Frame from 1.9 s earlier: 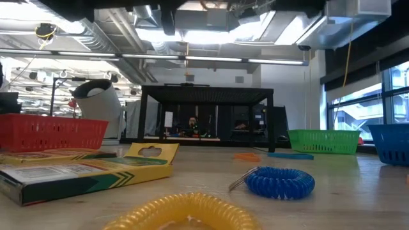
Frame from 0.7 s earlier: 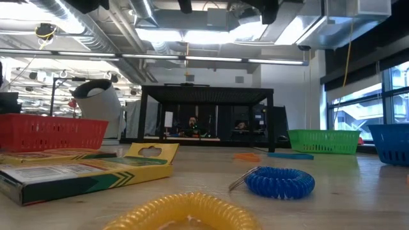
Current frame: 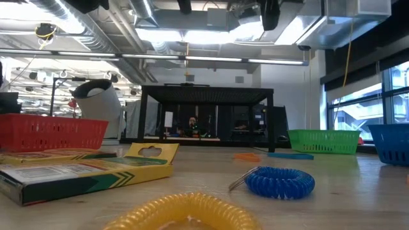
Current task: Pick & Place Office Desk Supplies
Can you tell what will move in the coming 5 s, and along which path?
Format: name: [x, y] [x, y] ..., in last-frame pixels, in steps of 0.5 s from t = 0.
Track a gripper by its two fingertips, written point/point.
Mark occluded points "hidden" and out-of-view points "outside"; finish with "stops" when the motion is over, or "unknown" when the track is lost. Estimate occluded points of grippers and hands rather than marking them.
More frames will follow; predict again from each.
robot's left gripper: outside outside [208, 61]/[217, 50] [184, 95]/[193, 88] [119, 137]/[125, 135] [79, 144]/[84, 144] [79, 144]/[84, 144] [79, 144]/[84, 144] [79, 144]/[84, 144] [80, 144]/[85, 144] [67, 147]/[73, 149]
robot's right gripper: outside [252, 26]/[252, 26] [350, 65]/[350, 65] outside outside outside outside outside outside [390, 40]/[388, 69] [374, 28]/[370, 57]

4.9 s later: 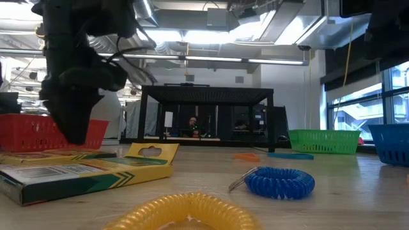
orange silicone wristband: [70, 151] [70, 151] [70, 151] [86, 141] [198, 56] hidden hidden hidden hidden hidden hidden
robot's left gripper: [73, 145]/[80, 146] [63, 158]/[69, 161] [65, 160]/[66, 161] [96, 140]/[96, 140] [202, 51]/[202, 51] outside outside outside outside stops
robot's right gripper: [374, 28]/[370, 57] [375, 28]/[370, 57] [375, 28]/[370, 57] [375, 28]/[370, 57] [350, 33]/[349, 57] outside/[292, 5] outside outside outside outside outside

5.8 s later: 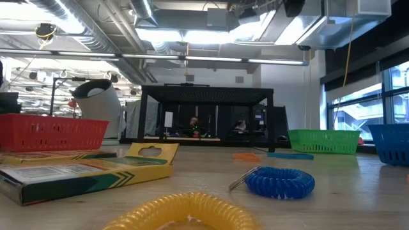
orange silicone wristband: hidden hidden hidden hidden hidden hidden [247, 2] [243, 3] [240, 3] [250, 8] [338, 43]
robot's left gripper: outside outside outside outside outside outside outside outside outside outside [235, 23]/outside
robot's right gripper: outside outside outside outside outside outside/[254, 2] outside/[251, 4] outside/[240, 2] outside/[231, 7] [235, 5]/[235, 5] [315, 28]/[315, 28]

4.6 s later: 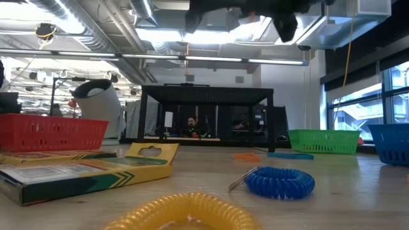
orange silicone wristband: [253, 9] [359, 51] hidden hidden hidden hidden hidden hidden hidden hidden hidden
yellow and green crayon box: [55, 157] [55, 157] [55, 157] [55, 157] [55, 157] [55, 157] [56, 152] [48, 135] [101, 87] [160, 44] [165, 55]
robot's left gripper: [246, 2]/outside [225, 37]/[234, 15] [165, 78]/[176, 66] [58, 81]/[64, 71] outside outside outside outside [64, 44]/[64, 44] [144, 18]/[144, 18] [158, 33]/[158, 33]
robot's right gripper: [241, 10]/[241, 10] [351, 41]/[351, 42] outside outside outside outside outside outside outside/[402, 52] [334, 29]/[338, 44] [304, 17]/[313, 30]

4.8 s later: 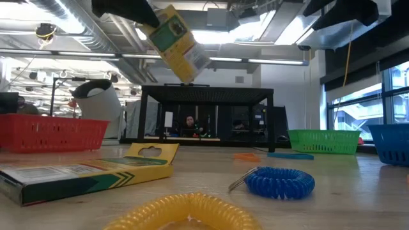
yellow and green crayon box: [174, 45] [151, 70] [75, 86] [66, 88] [58, 96] [54, 112] [54, 117] [49, 117] [45, 119] stops
robot's left gripper: [158, 26]/[158, 26] [136, 50]/[137, 50] [71, 60]/[71, 60] [56, 63]/[56, 63] [57, 63]/[57, 63] [52, 88]/[53, 89] [52, 96]/[53, 97] [45, 95]/[50, 99] [39, 92]/[44, 97] [35, 86]/[40, 93] [75, 66]/[80, 63]
robot's right gripper: [305, 16]/[314, 29] [302, 23]/[311, 35] [295, 43]/[305, 50] [292, 48]/[303, 55] [293, 49]/[303, 56] [292, 49]/[303, 56] [291, 48]/[302, 56] [289, 47]/[300, 55] [288, 46]/[299, 54] stops

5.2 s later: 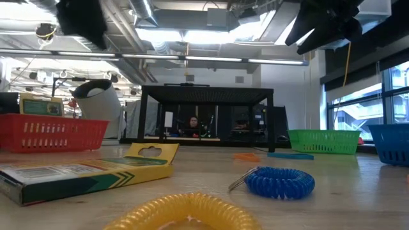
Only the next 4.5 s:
green silicone wristband: hidden hidden hidden hidden hidden [73, 104] [190, 9] hidden hidden hidden
robot's left gripper: [104, 51]/[104, 35] outside outside outside outside [82, 89]/[82, 89] outside outside outside outside
robot's right gripper: [287, 45]/[298, 54] [296, 49]/[304, 59] [295, 48]/[301, 57] [291, 48]/[298, 55] [287, 50]/[295, 57] [284, 47]/[292, 55] outside/[258, 15] outside outside outside

